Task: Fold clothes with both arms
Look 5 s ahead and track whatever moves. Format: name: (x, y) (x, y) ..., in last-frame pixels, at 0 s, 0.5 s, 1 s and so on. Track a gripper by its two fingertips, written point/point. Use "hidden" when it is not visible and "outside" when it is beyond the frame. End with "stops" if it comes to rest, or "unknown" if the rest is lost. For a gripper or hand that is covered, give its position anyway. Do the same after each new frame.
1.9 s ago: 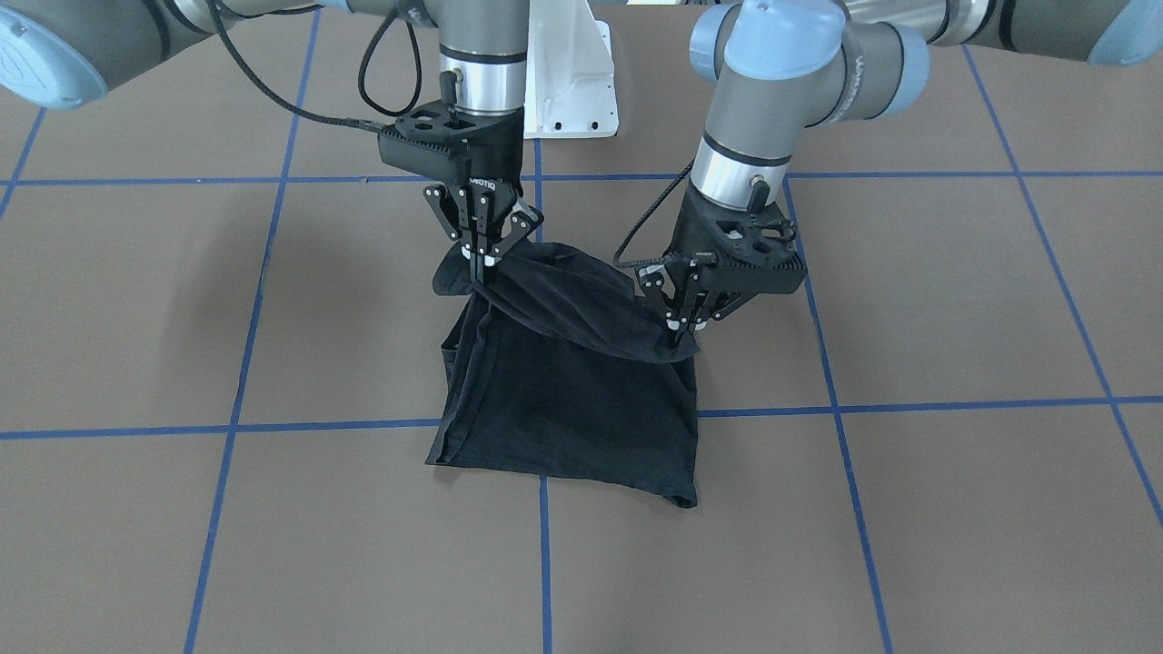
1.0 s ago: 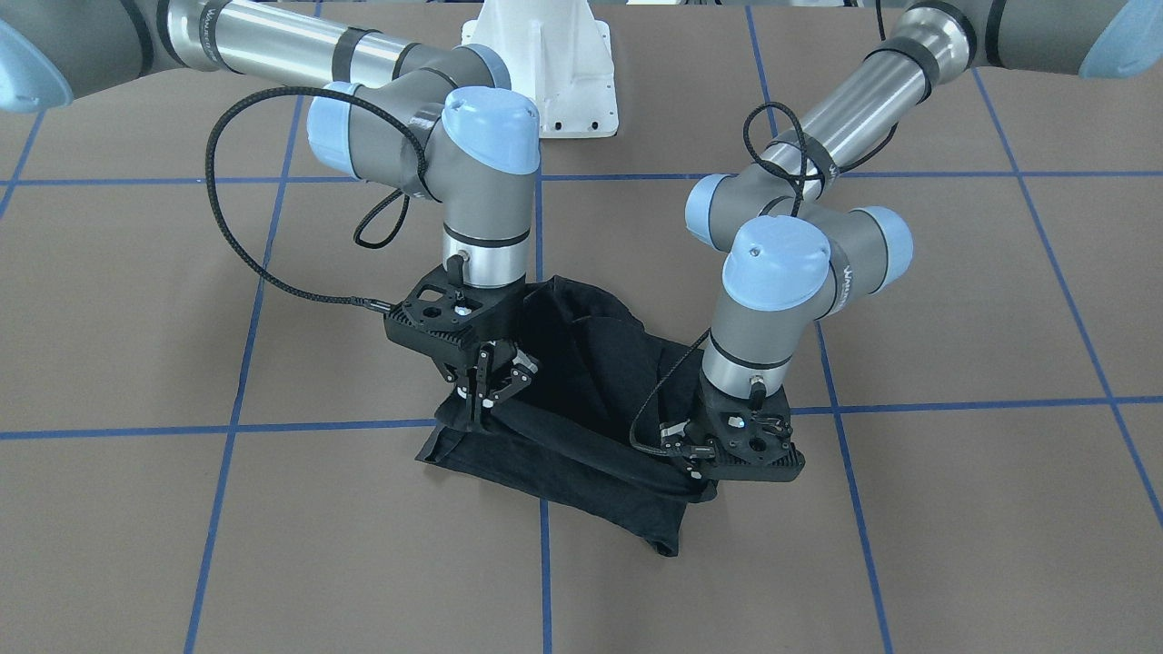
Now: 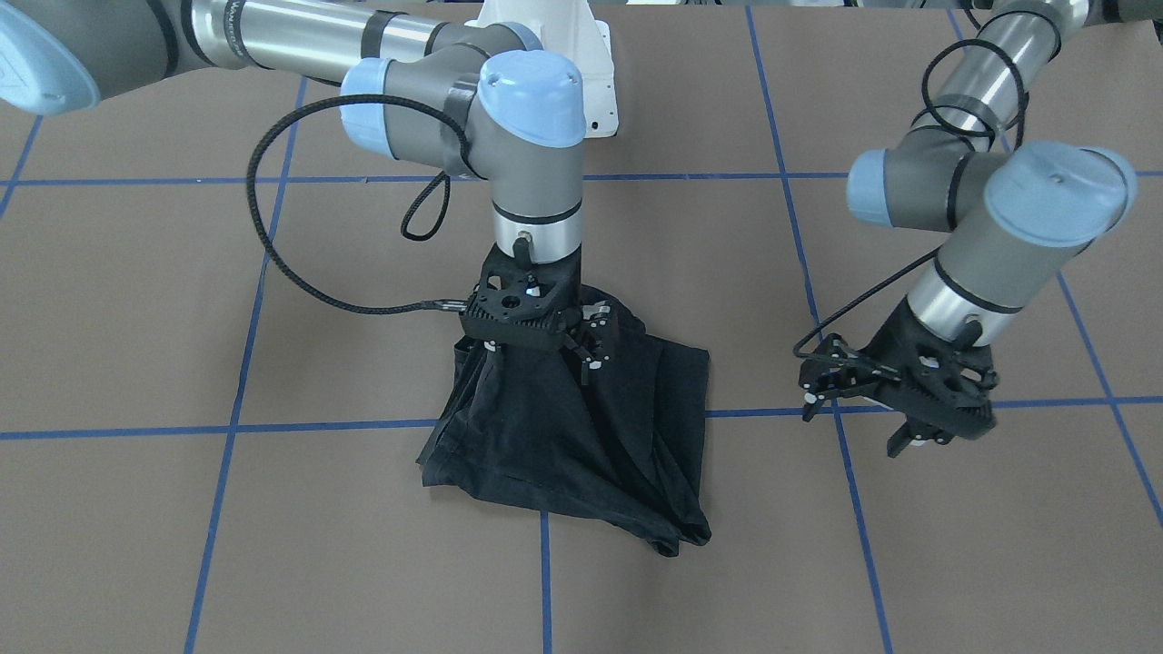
robot's left gripper: (879, 451)/(802, 419) (959, 448)/(879, 411) (965, 447)/(885, 411) (967, 445)/(889, 410) (973, 446)/(893, 411) stops
robot's right gripper: (581, 380)/(504, 366) (631, 382)/(558, 367) (672, 373)/(608, 364) (665, 352)/(616, 354) (671, 345)/(628, 348) (664, 347)/(624, 350) (669, 357)/(631, 360) (671, 352)/(638, 355) (663, 349)/(635, 352) (650, 360)/(636, 361) (651, 359)/(649, 359)

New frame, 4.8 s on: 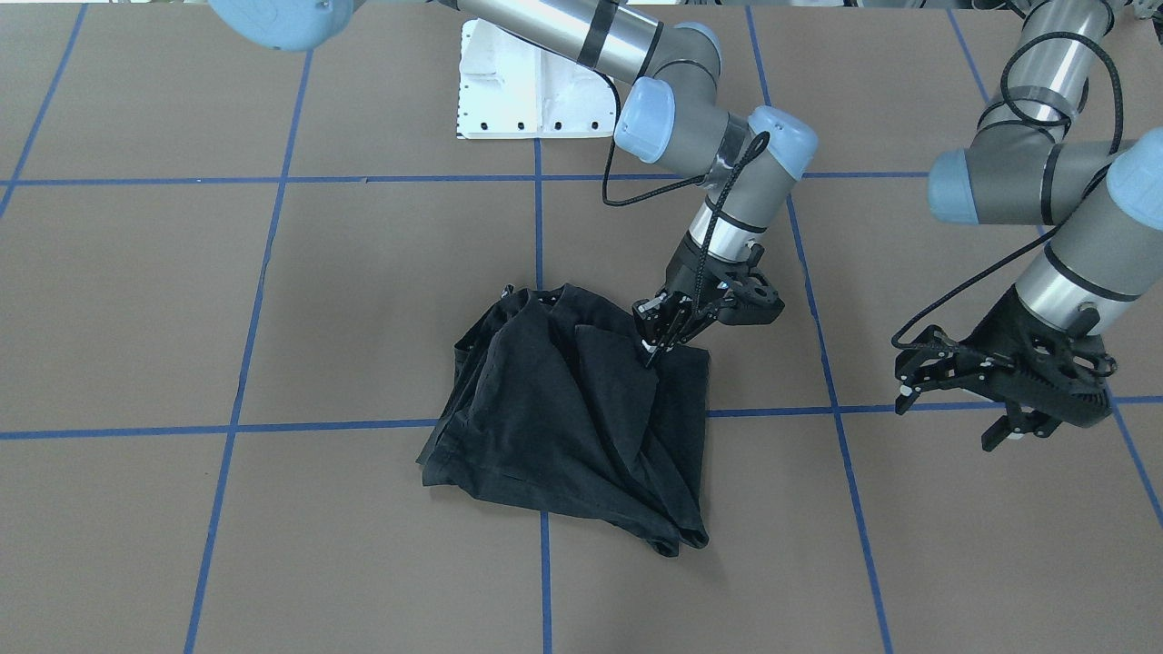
black garment: (571, 418) (571, 423) (555, 438) (538, 455) stops
robot's left gripper: (981, 445)/(901, 411) (981, 444)/(901, 410) (979, 439)/(899, 406) (978, 425)/(899, 393) (979, 421)/(900, 389) (1029, 378)/(942, 349) outside/(1105, 332) outside outside outside outside
robot's right gripper: (647, 363)/(645, 363) (618, 372)/(616, 373) (486, 447)/(482, 448) (437, 496)/(429, 499) (452, 489)/(379, 507) (364, 475)/(265, 491) (124, 428)/(18, 447) outside outside outside outside

